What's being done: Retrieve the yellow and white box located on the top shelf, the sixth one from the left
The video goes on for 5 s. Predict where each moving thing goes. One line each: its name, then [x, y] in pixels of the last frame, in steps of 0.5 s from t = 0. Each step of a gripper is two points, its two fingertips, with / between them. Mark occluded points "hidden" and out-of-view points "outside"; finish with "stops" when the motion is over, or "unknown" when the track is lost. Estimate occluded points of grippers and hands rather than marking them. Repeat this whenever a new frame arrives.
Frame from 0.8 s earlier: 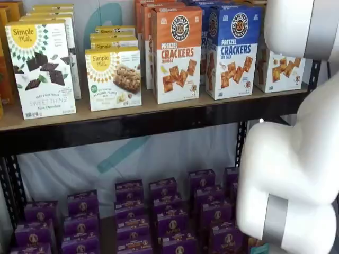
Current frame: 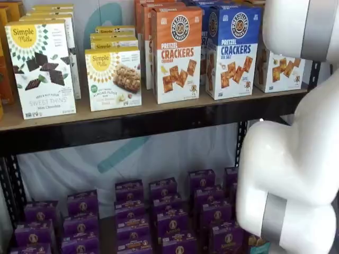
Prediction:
robot gripper: [274, 28]/[314, 25] [274, 26]/[314, 24] [274, 24]/[313, 22] [273, 22]/[313, 20] [272, 20]/[311, 17] [272, 18]/[310, 16] [273, 18]/[309, 16] [274, 18]/[309, 17] stops

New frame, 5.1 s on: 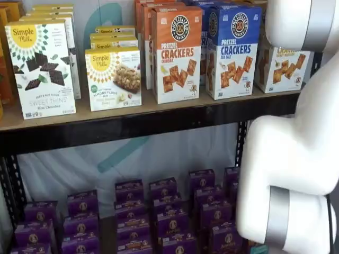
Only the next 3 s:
yellow and white pretzel cracker box: [284, 47] [288, 44] [298, 48] [298, 59] [292, 72] [287, 79] [283, 84]
robot gripper: [275, 19]/[309, 17] [279, 16]/[313, 14] [289, 19]/[326, 17] [289, 28]/[328, 26] [282, 39]/[323, 37] [278, 45]/[320, 43] [275, 50]/[318, 48]

